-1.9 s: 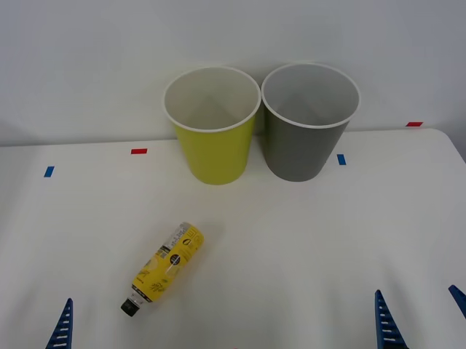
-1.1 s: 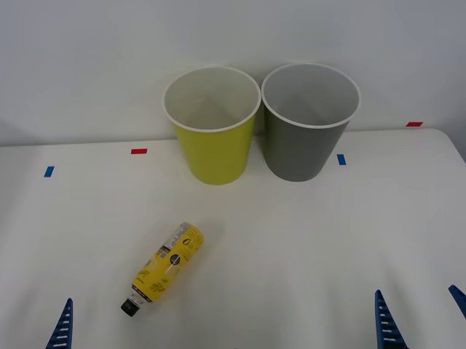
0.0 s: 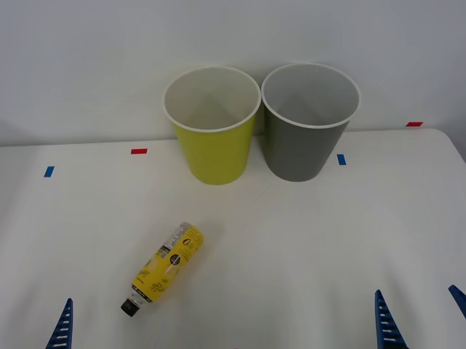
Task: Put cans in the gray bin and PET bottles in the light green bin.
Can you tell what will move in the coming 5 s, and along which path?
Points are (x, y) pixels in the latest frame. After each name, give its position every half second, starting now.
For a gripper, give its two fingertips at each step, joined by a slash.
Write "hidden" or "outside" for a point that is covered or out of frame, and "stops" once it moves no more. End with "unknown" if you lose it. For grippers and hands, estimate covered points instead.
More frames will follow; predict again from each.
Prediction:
robot's left gripper: (67, 303)/outside (67, 303)/outside (67, 313)/(3, 304) (98, 300)/(47, 276) (119, 285)/(74, 254) (133, 276)/(92, 243) (153, 265)/(118, 229) (167, 268)/(129, 238) (182, 268)/(142, 239) (196, 266)/(157, 240) (198, 265)/(160, 238)

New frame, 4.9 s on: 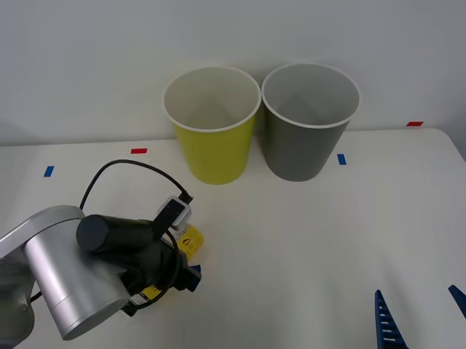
yellow-labeled PET bottle: (165, 266) (165, 266) (165, 266) (165, 266) (166, 266) (166, 267) (167, 268) (168, 268) (172, 255) (168, 226) (151, 190)
robot's left gripper: (197, 267)/(158, 240) (203, 262)/(166, 235) (192, 262)/(156, 236) (200, 264)/(162, 241) (198, 263)/(160, 241) (202, 265)/(164, 244) (201, 260)/(172, 243) (191, 255)/(184, 250) (196, 240)/(189, 235) (200, 206)/(192, 201) (181, 172)/(172, 165)

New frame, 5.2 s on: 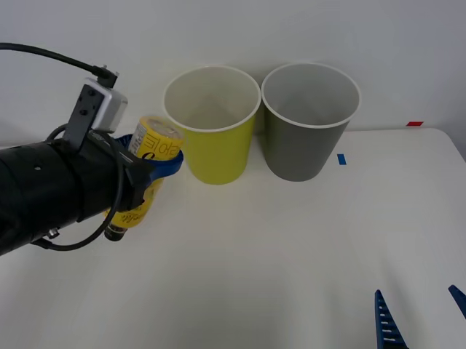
yellow-labeled PET bottle: (144, 174) (129, 119) (146, 75) (167, 58) (187, 40) (203, 33) (216, 31) (222, 33) (222, 33) (224, 32) (222, 106)
robot's left gripper: (175, 154)/(165, 148) (158, 94)/(148, 89) (174, 48)/(162, 41) (206, 22)/(193, 16) outside outside outside outside outside outside (257, 2)/outside

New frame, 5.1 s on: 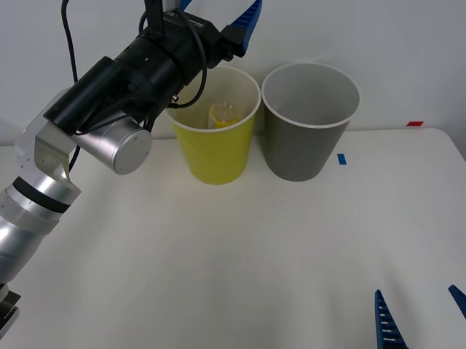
robot's left gripper: (257, 3)/outside (259, 2)/outside (222, 4)/outside (167, 51)/(110, 30) (137, 100)/(80, 85) (118, 139)/(63, 130) (103, 158)/(47, 151) (81, 197)/(22, 187) (72, 241)/(12, 231) (47, 275)/outside (44, 316)/outside

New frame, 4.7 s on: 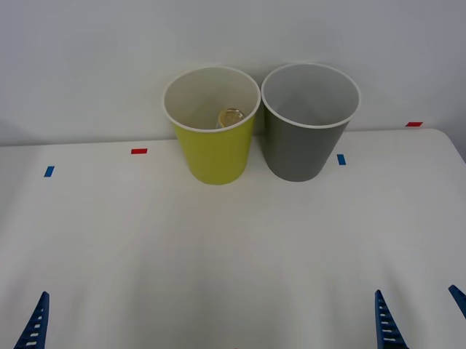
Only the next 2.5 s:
robot's left gripper: (42, 297)/outside (49, 325)/outside stops

